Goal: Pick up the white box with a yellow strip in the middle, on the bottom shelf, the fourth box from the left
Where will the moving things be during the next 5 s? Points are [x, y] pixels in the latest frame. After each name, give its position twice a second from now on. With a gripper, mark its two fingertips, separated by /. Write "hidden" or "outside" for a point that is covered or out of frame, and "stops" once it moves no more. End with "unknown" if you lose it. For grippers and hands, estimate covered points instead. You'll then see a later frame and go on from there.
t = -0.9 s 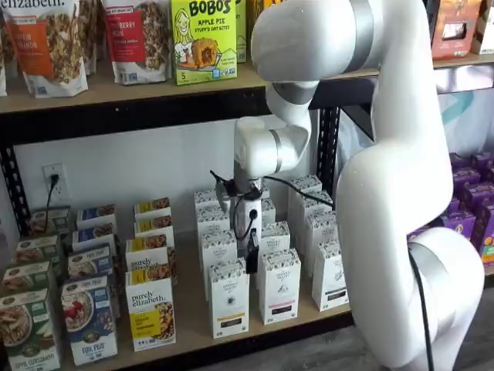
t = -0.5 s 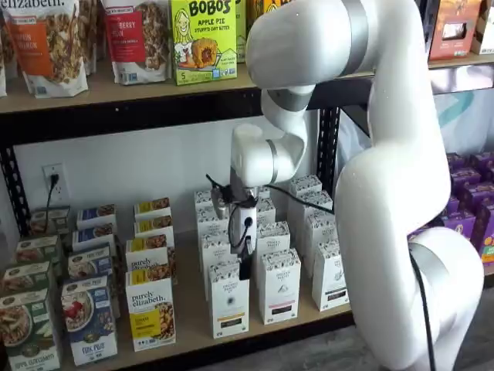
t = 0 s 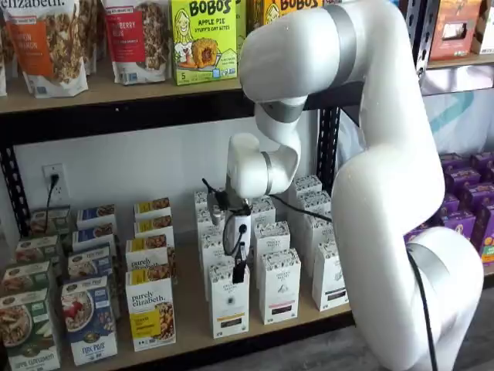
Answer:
gripper: [238, 278]/[230, 254] [234, 278]/[227, 254] [234, 277]/[227, 253] [236, 276]/[229, 253] [238, 277]/[231, 256] [238, 281]/[231, 259] [238, 286]/[231, 265] [237, 290]/[230, 269] [236, 290]/[230, 271] stops

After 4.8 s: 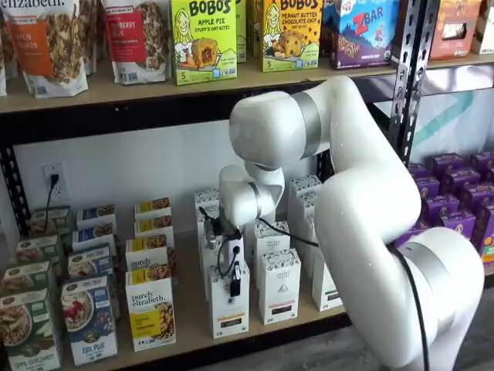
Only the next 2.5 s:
white box with yellow strip: [229, 299] [230, 301] [231, 303] [232, 305] [236, 311] [240, 316]
gripper: [234, 290]/[229, 272] [232, 289]/[228, 275] [233, 288]/[230, 276] [235, 292]/[231, 280] [238, 303]/[234, 289] [243, 305]/[239, 290]

